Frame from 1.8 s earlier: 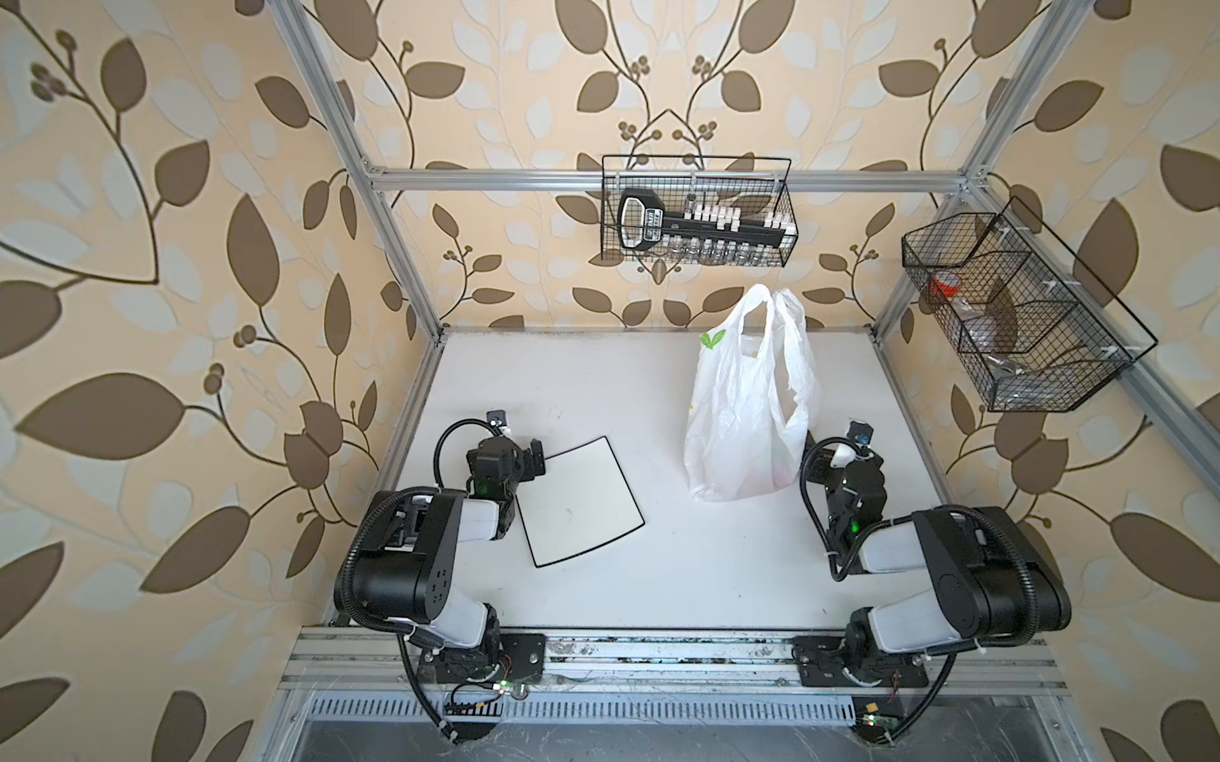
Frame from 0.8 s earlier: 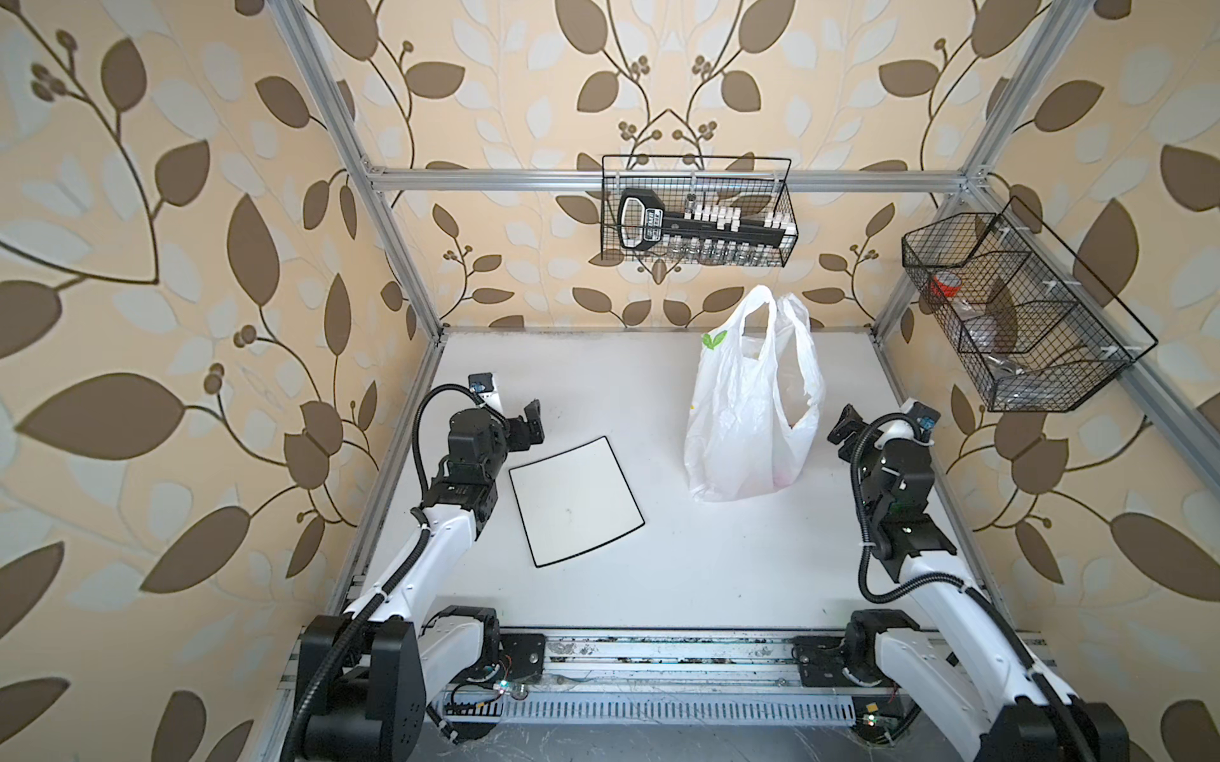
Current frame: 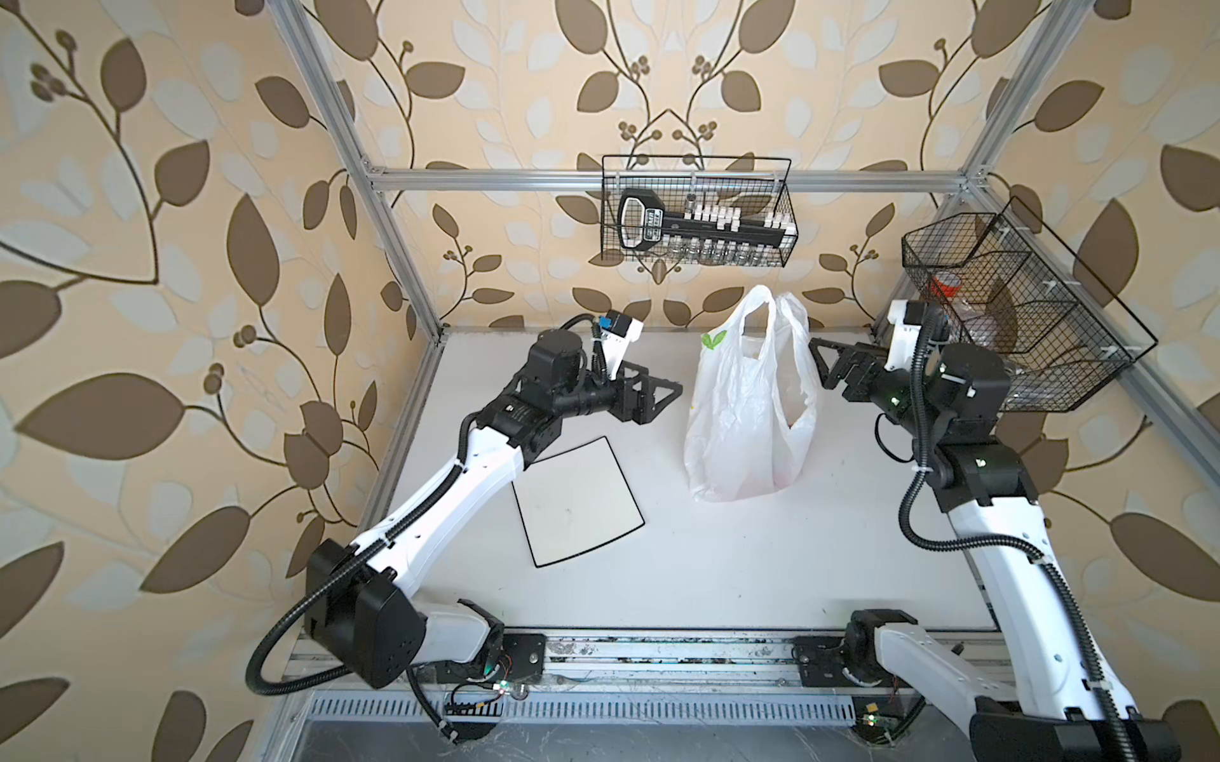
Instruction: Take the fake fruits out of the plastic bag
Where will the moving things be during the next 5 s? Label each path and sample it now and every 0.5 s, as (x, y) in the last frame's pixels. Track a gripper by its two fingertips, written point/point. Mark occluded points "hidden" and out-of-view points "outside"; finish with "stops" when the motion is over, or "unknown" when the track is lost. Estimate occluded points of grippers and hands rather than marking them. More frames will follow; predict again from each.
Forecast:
white plastic bag: (751, 404) (752, 405) (753, 407) (755, 409) (759, 423) (761, 436) (773, 453) (789, 467) stops
left gripper: (682, 387)/(671, 394) (717, 353)/(709, 360) (732, 348)/(726, 355) (747, 344)/(743, 349) (724, 385)/(726, 418) (726, 409)/(723, 436) (759, 421)/(735, 447) (800, 450)/(755, 492) (821, 485)/(774, 516) (830, 496)/(786, 517) (843, 498)/(805, 521)
right gripper: (810, 339)/(825, 383) (805, 336)/(820, 369) (815, 338)/(822, 359) (824, 339)/(825, 350) (837, 361)/(833, 370) (814, 371)/(813, 380) (793, 374)/(796, 382) stops

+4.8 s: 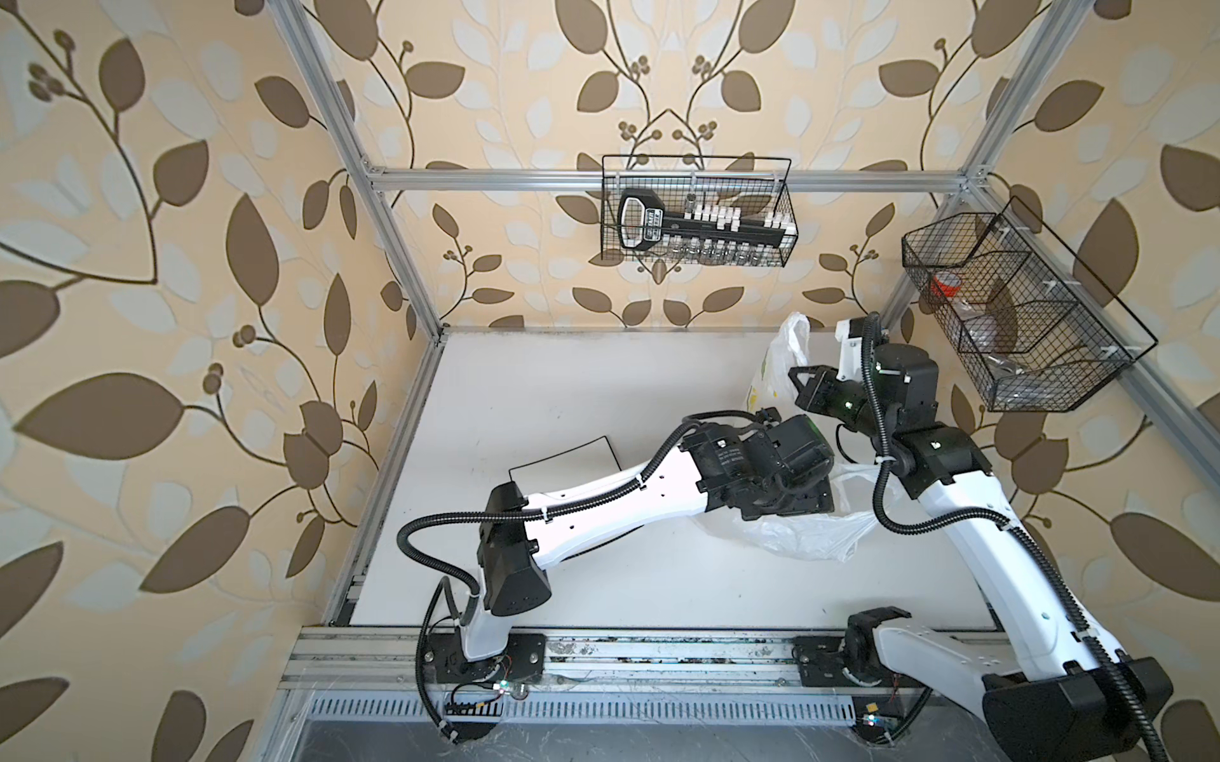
white plastic bag: (791, 467) (795, 471) (774, 429) (754, 387) (742, 366) (742, 393) (743, 421) (744, 432) (752, 432) (755, 432) (764, 431)
left gripper: (833, 497)/(793, 516) (854, 499)/(820, 526) (798, 427)/(777, 446) (743, 354)/(735, 366) (705, 325)/(704, 333) (697, 380)/(693, 390) (689, 435)/(683, 446) (706, 455)/(698, 469) (726, 455)/(718, 469) (726, 442)/(719, 457) (700, 425)/(694, 436)
right gripper: (789, 368)/(791, 375) (793, 370)/(795, 377) (797, 341)/(798, 349) (800, 312)/(801, 320) (799, 303)/(800, 311) (790, 343)/(791, 351) (781, 384)/(783, 392) (779, 401)/(781, 409) (790, 409)/(792, 416) (799, 415)/(801, 423) (837, 461)/(833, 474)

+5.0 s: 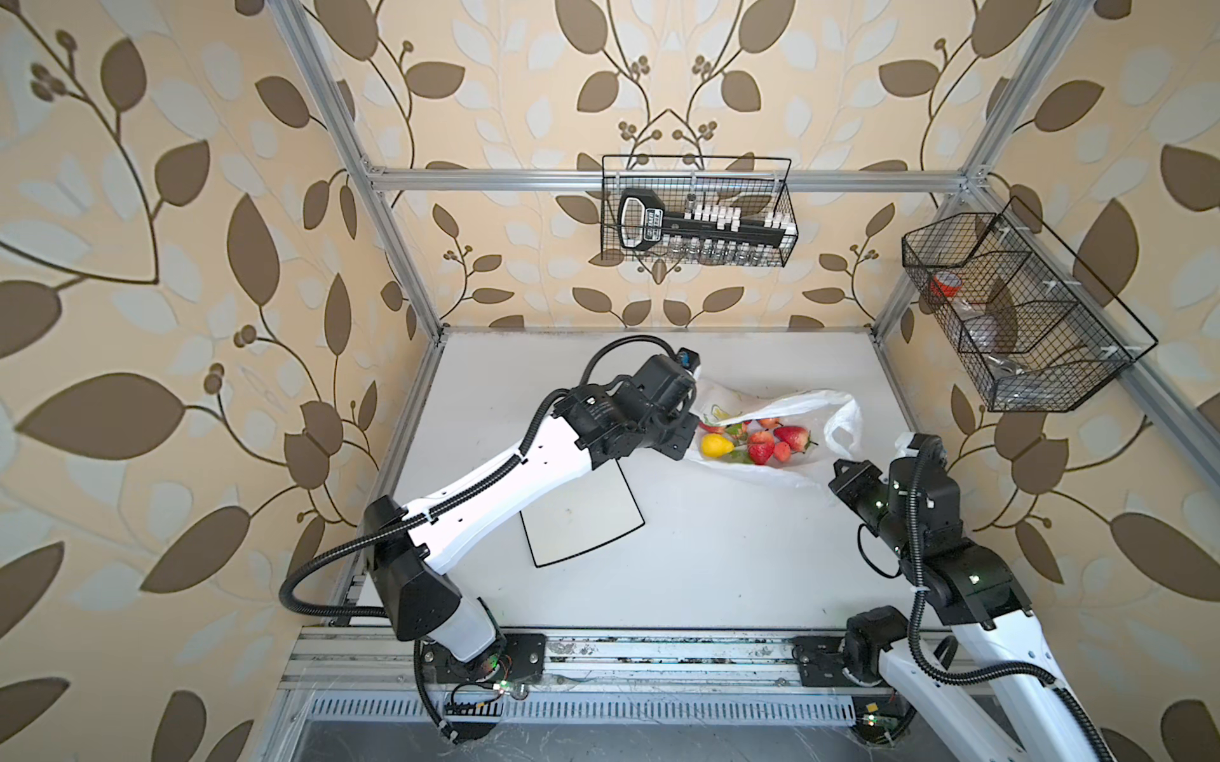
white plastic bag: (764, 431) (780, 432) (773, 437) (770, 441) (770, 438) (746, 453) (731, 465) (723, 476) (716, 484) stops
yellow pear with leaves: (721, 446) (721, 448) (721, 448) (717, 449) (709, 451) (694, 469) (689, 479) (691, 483) stops
red strawberry: (711, 427) (709, 423) (709, 423) (707, 425) (701, 431) (685, 448) hidden hidden hidden hidden hidden
red strawberry: (766, 421) (764, 419) (764, 422) hidden hidden (730, 446) (727, 448) (722, 452) (718, 453) (717, 442) hidden
left gripper: (700, 425)/(694, 436) (688, 421)/(688, 429) (695, 419)/(695, 427) (696, 419)/(696, 427) (690, 425)/(690, 432) (675, 440)/(674, 446) (662, 466)/(660, 471) (650, 499)/(648, 505) (640, 527)/(639, 533) stops
right gripper: (837, 461)/(833, 474) (898, 448)/(886, 476) (833, 378)/(845, 419) (764, 417)/(782, 455) (745, 455)/(749, 491) (737, 463)/(744, 490) (729, 466)/(735, 492) (720, 465)/(724, 496) (710, 464)/(712, 496) (699, 459)/(700, 486) (696, 459)/(700, 490)

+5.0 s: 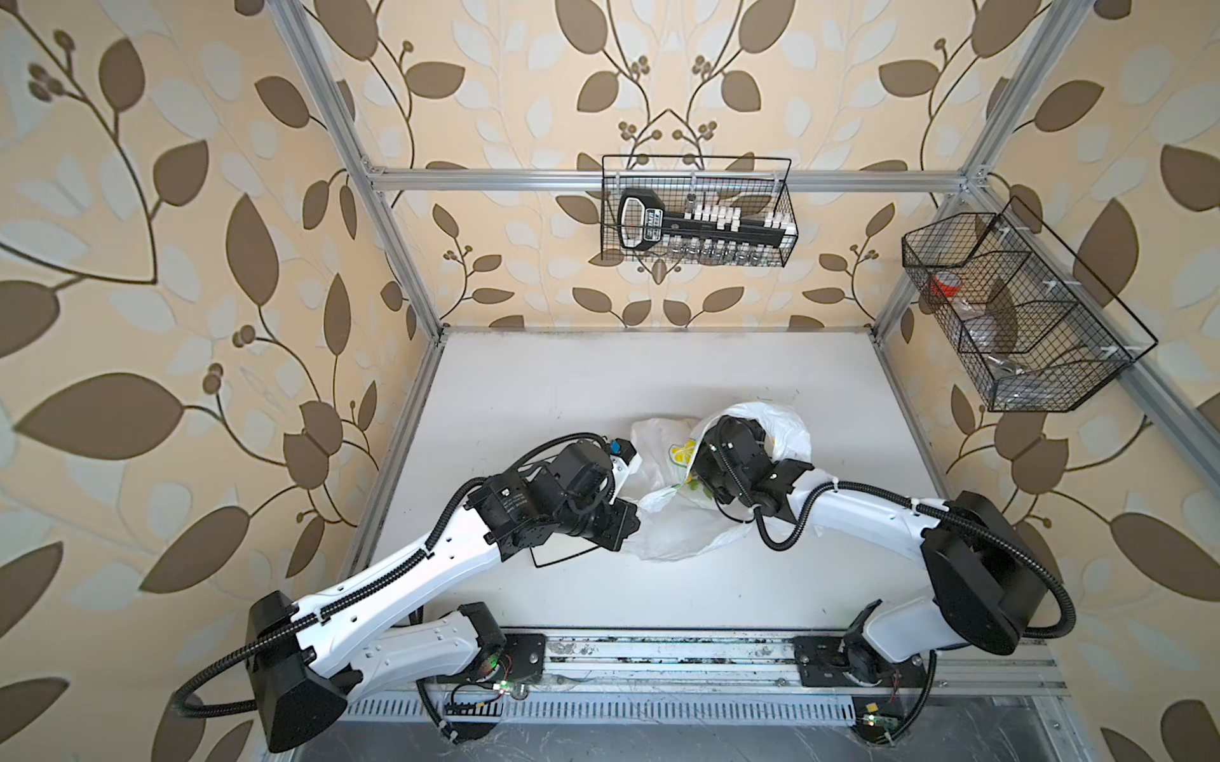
white plastic bag: (713, 482) (707, 484) (703, 480) (707, 476) (718, 465) (718, 449) (714, 441) stops
yellow pear with leaves: (700, 484) hidden hidden hidden (705, 476) (713, 476) (698, 493) (642, 526) (600, 529) (590, 514) (588, 507)
red strawberry: hidden (742, 453) (724, 440) (745, 450) (728, 434) (727, 426) stops
left gripper: (640, 522)/(639, 528) (646, 516)/(644, 522) (644, 512)/(642, 518) (635, 503)/(633, 509) (649, 478)/(649, 485) (653, 453)/(653, 459) (643, 437)/(642, 443) (644, 427)/(642, 432) stops
right gripper: (696, 459)/(700, 490) (679, 467)/(682, 499) (673, 463)/(677, 495) (681, 459)/(682, 491) (706, 462)/(690, 482) (723, 471)/(698, 488) (713, 495)/(684, 514) (651, 527)/(635, 549) (603, 524)/(593, 549) (590, 510)/(578, 535) (594, 505)/(574, 533)

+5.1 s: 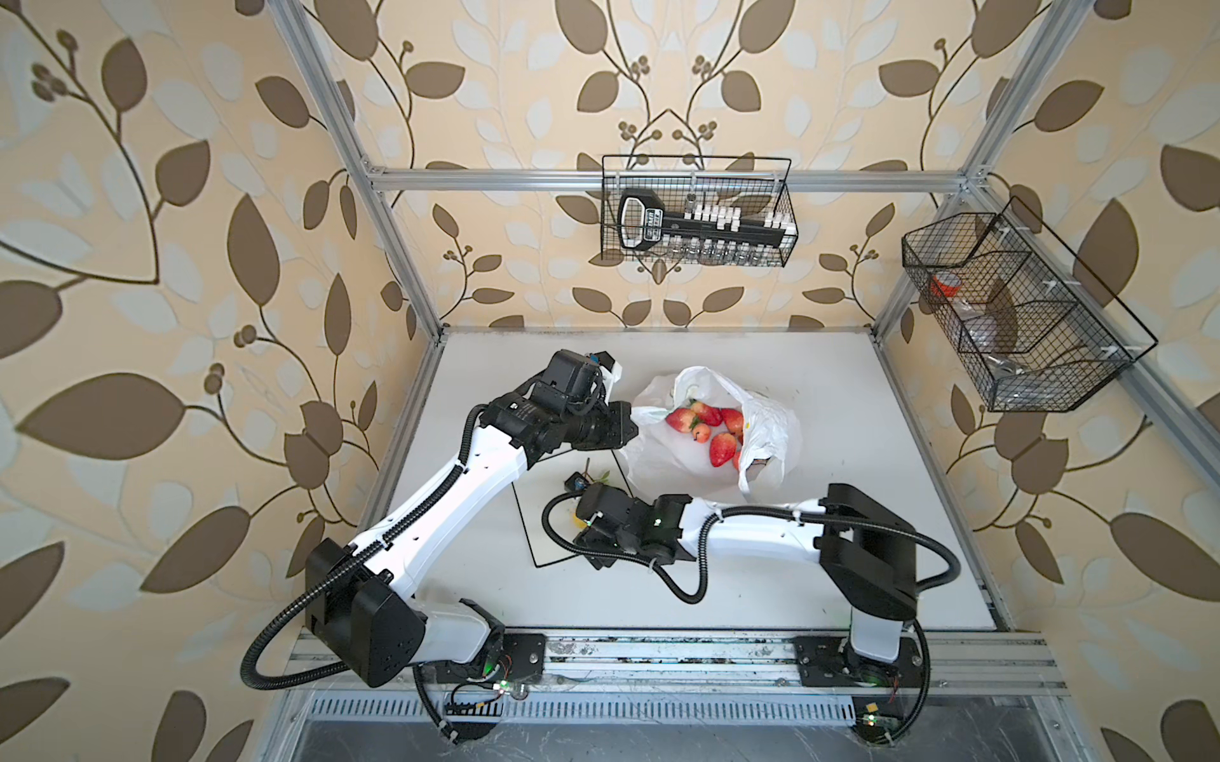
red strawberry: (722, 448) (722, 448) (722, 448) hidden hidden hidden (722, 455) hidden (715, 453) (707, 459) (689, 479)
left gripper: (639, 427)/(637, 432) (639, 427)/(637, 432) (639, 427)/(637, 432) (637, 428)/(636, 434) (637, 430)/(635, 435) (642, 447)/(640, 452) (646, 459)/(644, 465) (646, 461)/(644, 467) (644, 460)/(642, 466) (638, 456)/(636, 461) (635, 448)/(634, 454)
right gripper: (595, 505)/(574, 533) (644, 490)/(626, 516) (693, 475)/(679, 498) (707, 462)/(690, 485) (706, 447)/(689, 467) (715, 439)/(699, 459) (722, 437)/(705, 456) (719, 437)/(702, 456) (718, 438)/(701, 457) (712, 446)/(695, 464) (696, 469)/(675, 487)

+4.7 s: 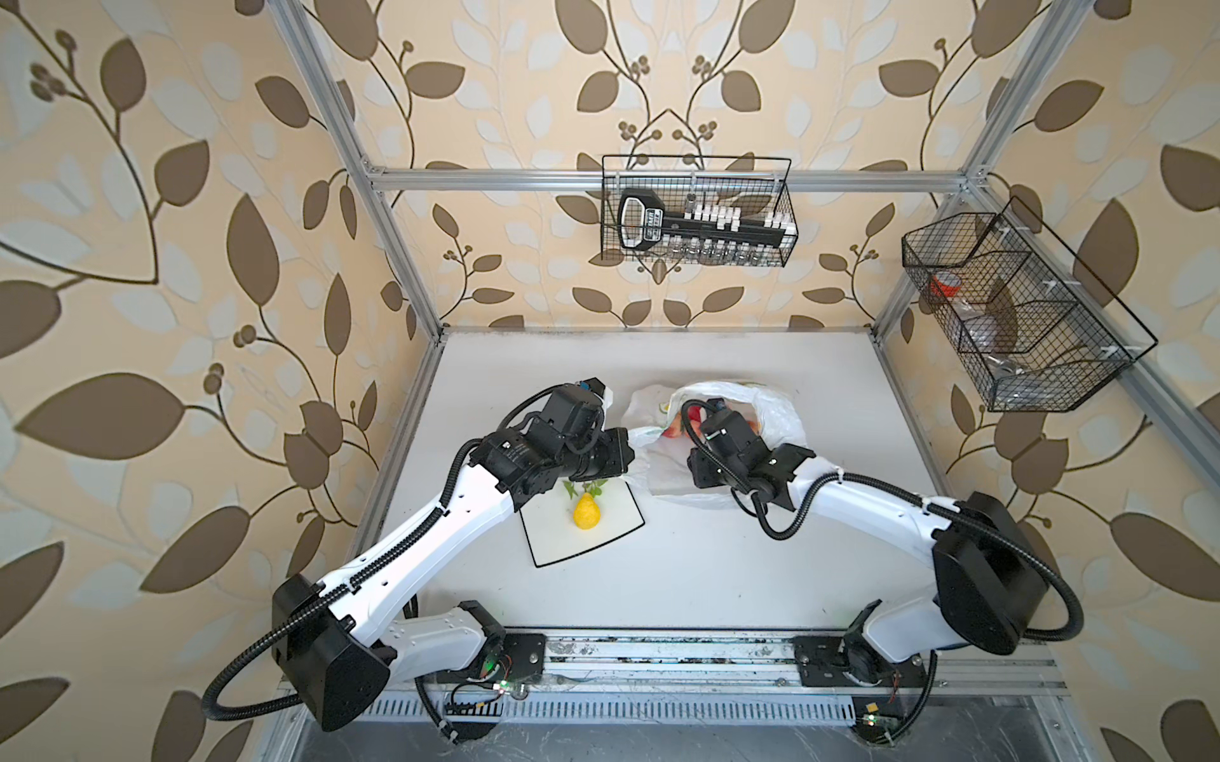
red strawberry: (701, 463) (680, 489) (663, 511) hidden hidden (612, 505) stops
right gripper: (707, 451)/(690, 469) (688, 480)/(666, 499) (666, 504)/(642, 526) (632, 508)/(620, 534) (619, 496)/(608, 523) (619, 492)/(605, 522) (633, 507)/(615, 534) (649, 527)/(628, 550) (670, 504)/(645, 525) (698, 460)/(678, 481) (712, 443)/(697, 464)

